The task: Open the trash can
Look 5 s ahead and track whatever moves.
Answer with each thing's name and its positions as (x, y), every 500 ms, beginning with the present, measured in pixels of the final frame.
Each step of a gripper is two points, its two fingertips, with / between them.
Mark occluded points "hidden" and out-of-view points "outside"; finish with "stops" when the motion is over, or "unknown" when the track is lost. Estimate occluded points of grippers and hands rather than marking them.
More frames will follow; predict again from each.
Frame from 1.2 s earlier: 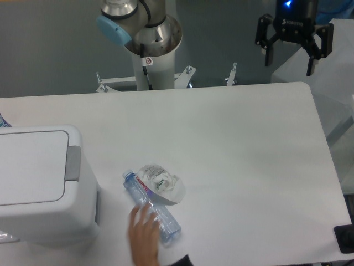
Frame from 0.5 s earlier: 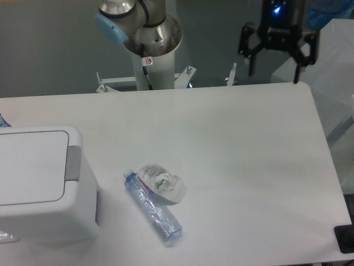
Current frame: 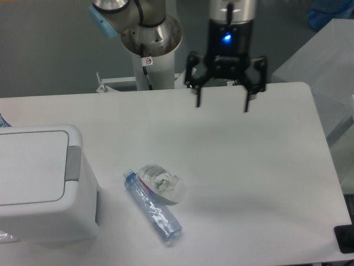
gripper: (237, 122)/(192, 118) (173, 141)/(128, 137) (128, 163)/(82, 158) (118, 171)/(73, 167) (115, 176)/(71, 172) (115, 179)/(71, 175) (116, 181)/(72, 177) (116, 182)/(72, 178) (116, 182)/(73, 178) (116, 182)/(71, 178) (149, 182)/(101, 180)

